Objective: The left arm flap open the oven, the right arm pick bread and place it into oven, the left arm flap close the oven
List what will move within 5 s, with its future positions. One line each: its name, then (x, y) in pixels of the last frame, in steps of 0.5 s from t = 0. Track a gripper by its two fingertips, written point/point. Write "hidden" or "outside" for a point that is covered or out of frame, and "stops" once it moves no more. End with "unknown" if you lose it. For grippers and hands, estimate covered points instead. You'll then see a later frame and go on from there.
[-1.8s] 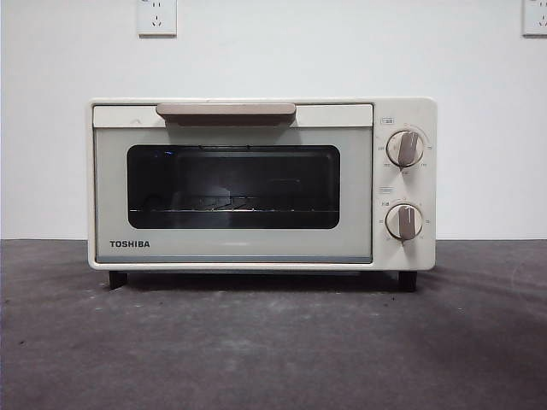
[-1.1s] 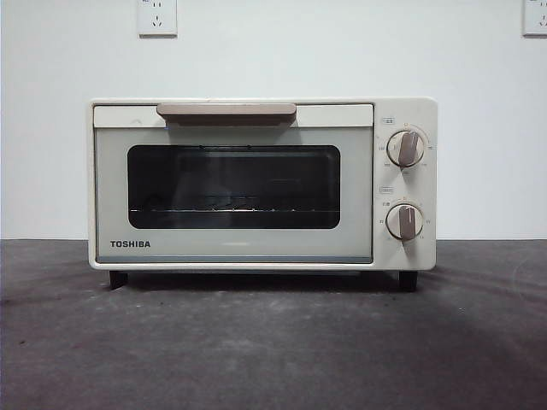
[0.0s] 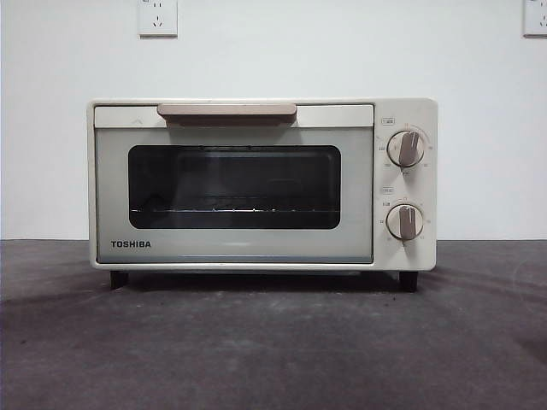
left gripper: outside outside outside outside outside outside outside (173, 53)/(181, 46) (212, 103)/(218, 101) (214, 106)/(221, 104) (212, 126)/(219, 123)

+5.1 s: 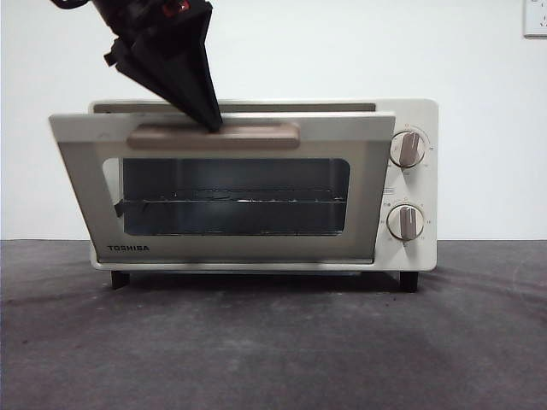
oven door with glass window: (227, 188) (220, 216) (215, 261) (215, 276) (215, 285) stops
golden bread: hidden hidden (544, 58) (497, 60) (396, 85) (277, 160) (286, 166) (292, 176) (289, 188) (287, 196) (287, 196)
left gripper: (212, 131)/(219, 127) (170, 208)/(178, 203) (156, 247)/(166, 243) (107, 98)/(117, 93) (79, 10)/(87, 5) outside outside outside outside outside (6, 26)/(16, 19)
right gripper: outside outside outside outside (359, 73)/(423, 78) (263, 140)/(299, 162) (274, 149)/(301, 172) (266, 159)/(309, 187) (255, 141)/(309, 179) (271, 96)/(339, 146) (386, 3)/(457, 35)

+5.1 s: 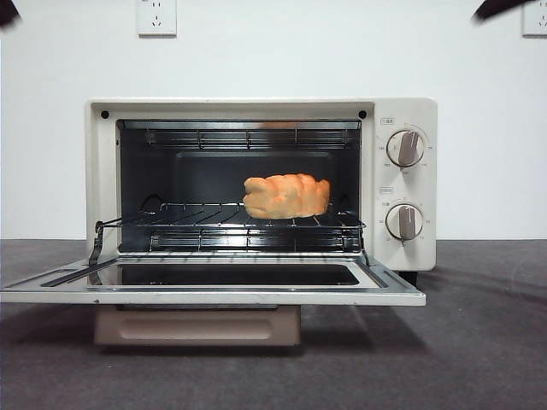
oven door with glass window: (215, 285) (215, 285) (215, 285) (215, 285) (215, 284) (215, 276) (223, 211) (231, 184) stops
golden bread: (287, 196) (287, 196) (287, 196) (287, 196) (287, 196) (288, 195) (288, 184) (288, 186) stops
left gripper: (6, 26)/(16, 19) (20, 115)/(27, 108) outside outside (2, 332)/(5, 325) (10, 324)/(16, 317) (64, 206)/(67, 201) (91, 137)/(94, 133) (101, 70)/(104, 66) outside outside

